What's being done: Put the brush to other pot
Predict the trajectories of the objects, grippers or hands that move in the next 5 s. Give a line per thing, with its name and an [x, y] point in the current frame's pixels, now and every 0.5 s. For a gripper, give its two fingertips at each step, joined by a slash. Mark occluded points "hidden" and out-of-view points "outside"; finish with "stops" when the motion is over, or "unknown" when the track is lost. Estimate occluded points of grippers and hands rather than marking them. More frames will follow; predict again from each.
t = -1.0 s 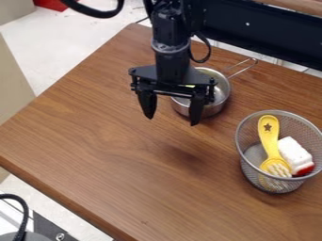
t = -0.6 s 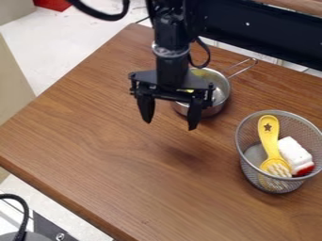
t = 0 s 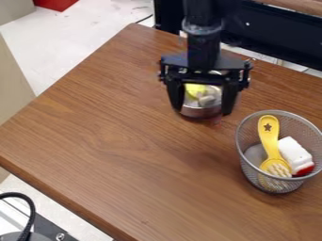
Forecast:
yellow scrub brush: [272, 153] [272, 153] [272, 153] [272, 153] [272, 153] [270, 154] [269, 154] [266, 154] [268, 154] [269, 156] [257, 153]
wire mesh strainer: [279, 150] [279, 150] [279, 150] [279, 150] [279, 150] [278, 150] [277, 150] [275, 149] [276, 149] [277, 152] [269, 154]
white and red toy sushi: [295, 156] [295, 156] [295, 156] [295, 156] [295, 156] [293, 156] [293, 155] [290, 154] [292, 156] [291, 157] [279, 159]
black robot gripper: [178, 111]/[226, 115] [213, 124]/[266, 130] [226, 134]/[278, 136] [238, 143]/[289, 143] [244, 149]/[294, 147] [244, 153]/[293, 149] [248, 155]/[295, 149] [250, 154]/[292, 149] [259, 150]/[276, 148] [260, 151]/[270, 150] [248, 149]/[258, 147]

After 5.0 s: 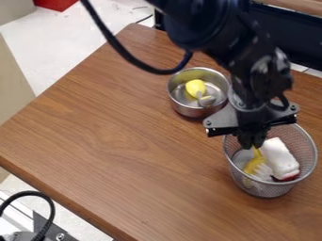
yellow scrub brush: [257, 153] [264, 146] [256, 125] [225, 99] [194, 57] [188, 53] [192, 64] [191, 77] [189, 82] stops
black robot gripper: [248, 149]/[258, 147] [256, 142]/[266, 140] [246, 116]/[256, 114] [217, 89]/[227, 87] [187, 52]/[195, 50] [179, 48]/[187, 46] [185, 59]/[193, 57] [183, 69]/[193, 67] [175, 70]/[200, 67] [167, 71]/[205, 68] [166, 73]/[205, 72]

